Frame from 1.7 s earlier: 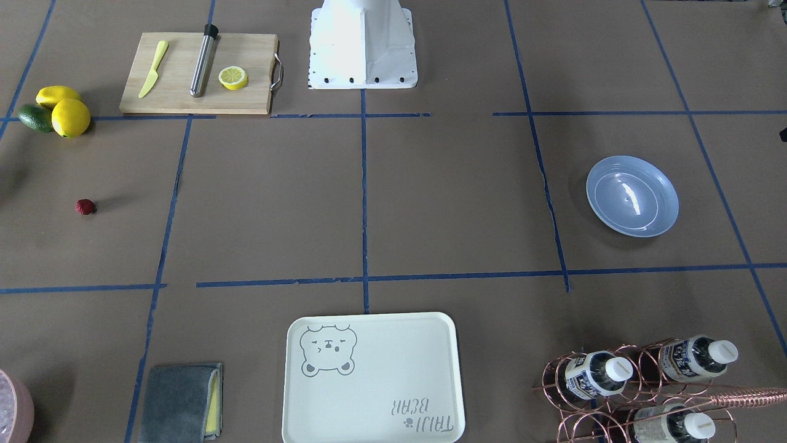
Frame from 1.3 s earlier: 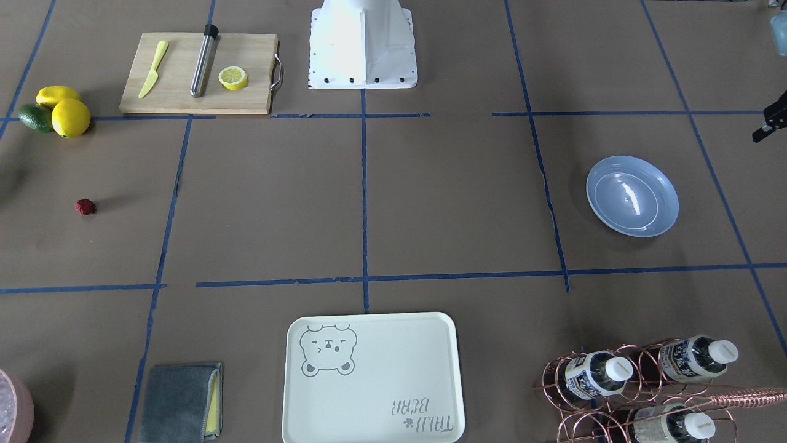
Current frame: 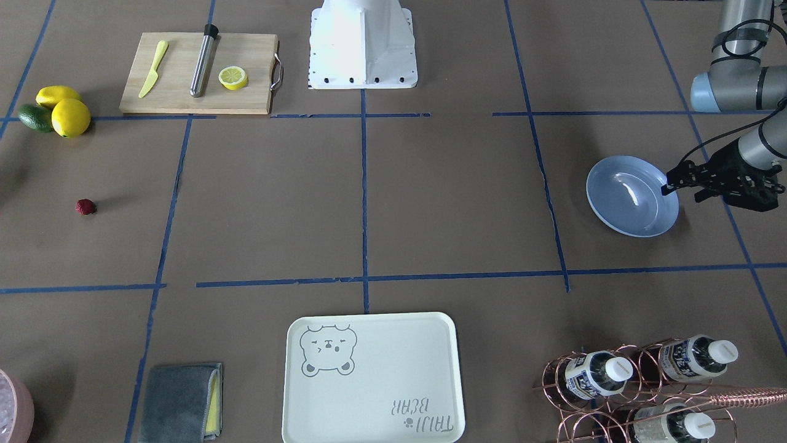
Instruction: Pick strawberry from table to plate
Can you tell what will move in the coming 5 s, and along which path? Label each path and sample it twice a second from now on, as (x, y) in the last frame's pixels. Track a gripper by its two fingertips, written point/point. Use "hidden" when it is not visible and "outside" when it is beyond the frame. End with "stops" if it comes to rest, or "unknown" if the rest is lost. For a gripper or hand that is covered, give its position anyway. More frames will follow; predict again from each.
blue plate: (632, 196) (632, 196) (632, 196) (581, 191) (528, 186) (431, 179) (365, 178) (358, 182) stops
robot's left gripper: (695, 199)/(663, 192) (686, 200)/(660, 194) (673, 200)/(658, 196) (658, 196)/(655, 196) (597, 185)/(595, 184) (467, 175)/(465, 175) (403, 177)/(400, 177) (401, 181)/(399, 181) (402, 180)/(392, 178) (407, 178)/(381, 172) (407, 178)/(381, 172)
robot's right gripper: outside outside outside outside outside outside outside outside outside (83, 176)/(40, 187) (115, 194)/(74, 199)

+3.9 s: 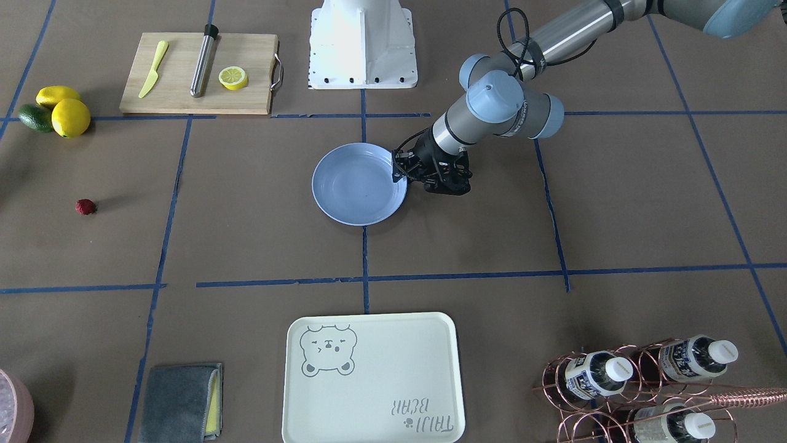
red strawberry: (85, 207) (85, 207) (85, 207) (85, 207) (85, 207) (85, 207) (110, 199) (140, 189) (238, 179) (345, 170) (350, 174)
robot's left gripper: (401, 181)/(396, 180) (407, 178)/(381, 173) (407, 177)/(381, 172) (408, 178)/(381, 172) (409, 178)/(381, 172) (410, 178)/(382, 172) (411, 178)/(383, 172) (411, 175)/(383, 168) (440, 160)/(414, 152) (485, 150)/(459, 142) (494, 150)/(468, 142)
robot's right gripper: outside (63, 171)/(20, 184) (115, 191)/(74, 197) (111, 199)/(72, 203) (107, 203)/(77, 206) (102, 207)/(72, 209) (95, 207)/(79, 208) (140, 193)/(126, 193) (261, 170)/(248, 170) (355, 174)/(342, 172) (370, 180)/(357, 177)

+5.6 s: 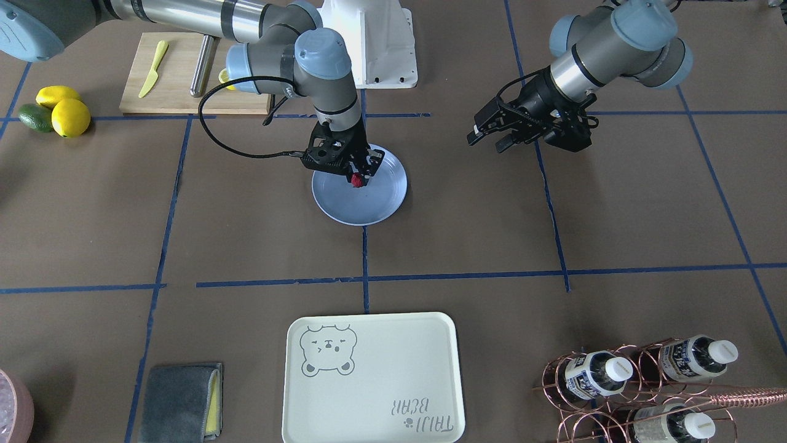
robot's left gripper: (495, 150)/(469, 142) (496, 150)/(469, 143) (495, 151)/(469, 144) (496, 152)/(469, 145) (520, 160)/(487, 152) (618, 179)/(581, 167) (756, 176)/(708, 162) outside outside/(786, 133) stops
robot's right gripper: (365, 184)/(353, 181) (364, 186)/(351, 184) (364, 187)/(349, 184) (372, 180)/(335, 173) (303, 163)/(264, 159) (150, 170)/(103, 172) outside outside outside outside outside

